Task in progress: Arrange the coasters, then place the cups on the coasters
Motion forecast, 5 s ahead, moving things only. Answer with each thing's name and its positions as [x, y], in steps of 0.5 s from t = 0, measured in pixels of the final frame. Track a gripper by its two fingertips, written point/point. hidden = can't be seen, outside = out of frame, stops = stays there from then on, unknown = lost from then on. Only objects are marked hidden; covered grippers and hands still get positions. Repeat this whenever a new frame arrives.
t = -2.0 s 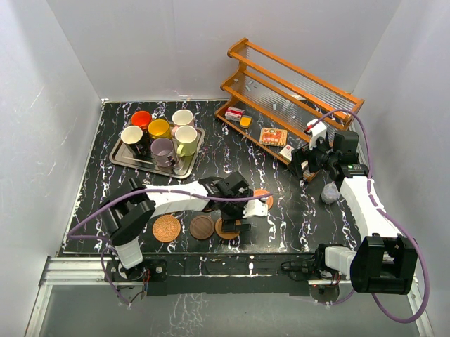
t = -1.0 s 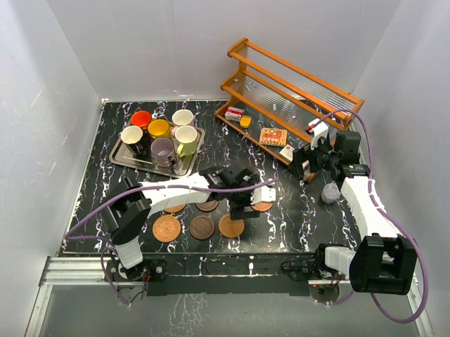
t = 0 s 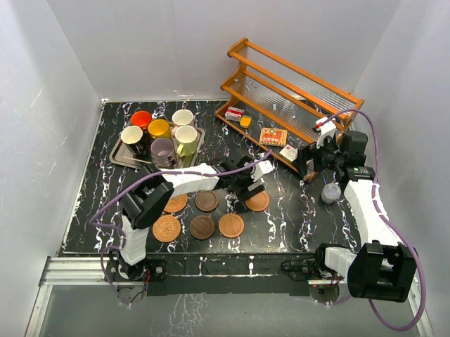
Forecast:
light wooden coaster: [257, 200] [239, 200] [232, 199] [227, 198] [227, 199] [228, 200] stops
robot's left gripper: [240, 177]/[249, 196] [219, 178]/[228, 198] [216, 179]/[224, 199] [214, 182]/[222, 202] [220, 185]/[227, 205] [227, 185]/[233, 205] [229, 184]/[237, 204] [231, 183]/[238, 202] stops

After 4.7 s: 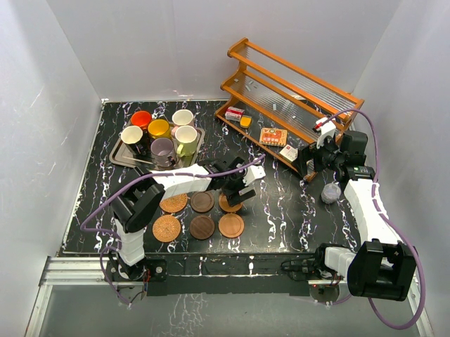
robot's left gripper: [233, 182]/[240, 202] [234, 179]/[241, 200] [236, 208]/[235, 231] [238, 208]/[236, 232] [238, 204]/[238, 227] [230, 183]/[236, 205] [208, 160]/[218, 181] [166, 138]/[186, 152] [138, 120]/[161, 124] [107, 130]/[126, 128] [116, 136]/[126, 135]
robot's right gripper: [292, 162]/[313, 151] [293, 162]/[314, 151] [294, 162]/[315, 152] [296, 163]/[316, 153] [296, 163]/[316, 153] [296, 163]/[316, 153] [298, 156]/[319, 148] [287, 140]/[308, 129] [285, 143]/[306, 131] [284, 145]/[304, 132] [282, 146]/[302, 134]

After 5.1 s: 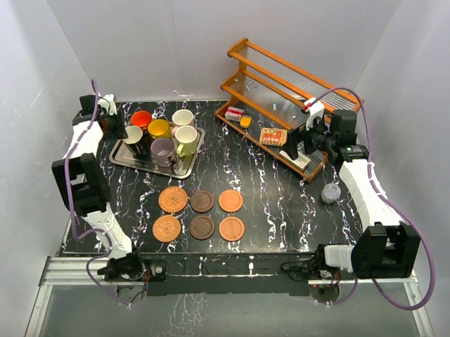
black mug with cream interior: [135, 141] [136, 141] [134, 141] [133, 143] [147, 155] [158, 172] [159, 188] [162, 204] [164, 219] stops
robot's left gripper: [119, 137]/[127, 136] [122, 139]/[126, 139] [122, 135]/[124, 135] [122, 134]/[123, 135] [135, 143]/[136, 143] [151, 159]/[152, 160] [157, 179]/[158, 180] [164, 200]/[164, 201] [162, 205]/[163, 206] stops

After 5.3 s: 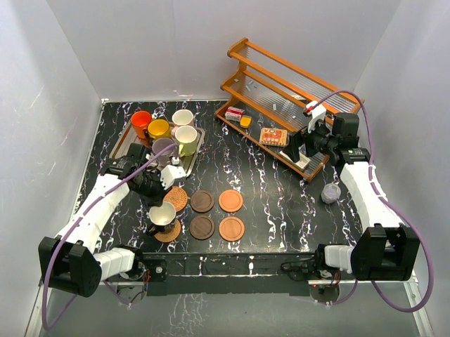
robot's left gripper: [161, 204]/[162, 205] [160, 204]/[162, 208] [160, 183]/[165, 192] [159, 141]/[174, 153] [167, 126]/[180, 133] [173, 129]/[180, 133] [177, 130]/[182, 132] [179, 129]/[183, 131] [180, 131]/[183, 132] [181, 132]/[182, 133] [185, 129]/[187, 130]

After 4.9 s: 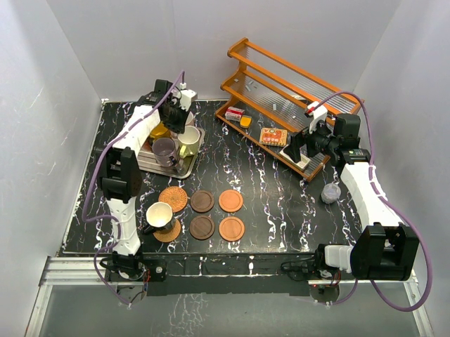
light green mug: [189, 141] [193, 143] [203, 193] [203, 207] [200, 216] [200, 219] stops
robot's left gripper: [183, 131]/[185, 132] [188, 131]/[189, 133] [202, 181]/[202, 182] [200, 193]/[201, 195] [196, 204]/[197, 206] [196, 207]/[197, 208] [197, 207]/[198, 210] [195, 206]/[200, 214] [192, 162]/[205, 180] [165, 120]/[187, 132] [158, 105]/[174, 108]

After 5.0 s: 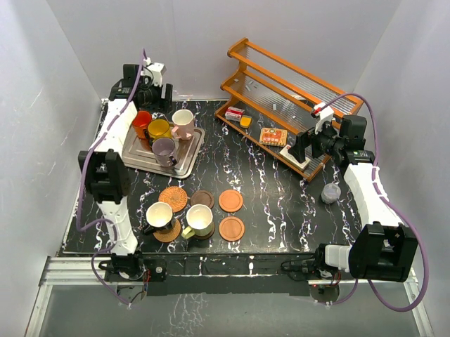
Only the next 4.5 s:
pale pink mug: [184, 124] [184, 124] [184, 125] [185, 125] [198, 127] [218, 146] [231, 186] [238, 209] [237, 218] [235, 220]
robot's left gripper: [157, 105]/[173, 109] [169, 112]/[178, 114] [177, 117]/[182, 118] [180, 121]/[182, 121] [187, 117]/[189, 118] [220, 138]/[221, 140] [231, 183]/[233, 185] [236, 202]/[238, 203] [233, 209]/[235, 211] [227, 212]/[229, 213]

